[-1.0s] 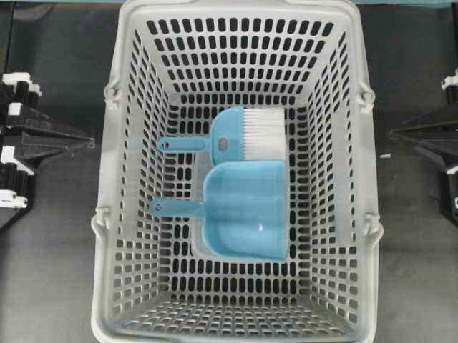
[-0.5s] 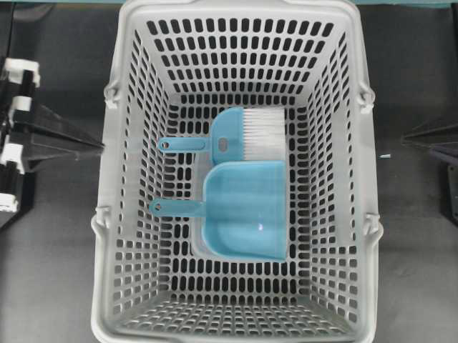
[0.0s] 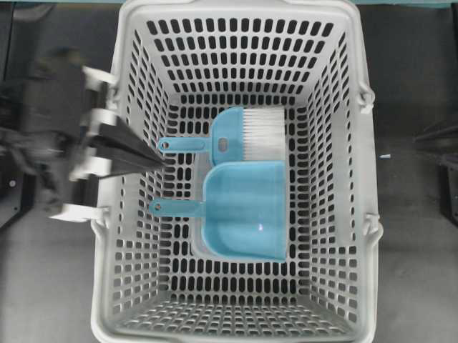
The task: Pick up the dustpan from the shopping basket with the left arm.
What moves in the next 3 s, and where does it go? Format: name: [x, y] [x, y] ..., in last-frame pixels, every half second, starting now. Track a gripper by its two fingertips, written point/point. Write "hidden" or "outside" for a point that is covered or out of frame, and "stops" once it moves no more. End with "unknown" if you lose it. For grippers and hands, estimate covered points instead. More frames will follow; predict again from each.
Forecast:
blue dustpan: [235, 210] [235, 210] [235, 210] [237, 209] [248, 187] [246, 177] [241, 172]
left gripper: [164, 162]/[164, 166] [179, 165]/[177, 192] [192, 172]/[188, 213] [191, 196]/[189, 213] [188, 183]/[187, 196] [184, 176]/[183, 190] [180, 173]/[179, 188]
right gripper: [414, 139]/[415, 146] [415, 132]/[420, 161] [416, 126]/[424, 173] stops

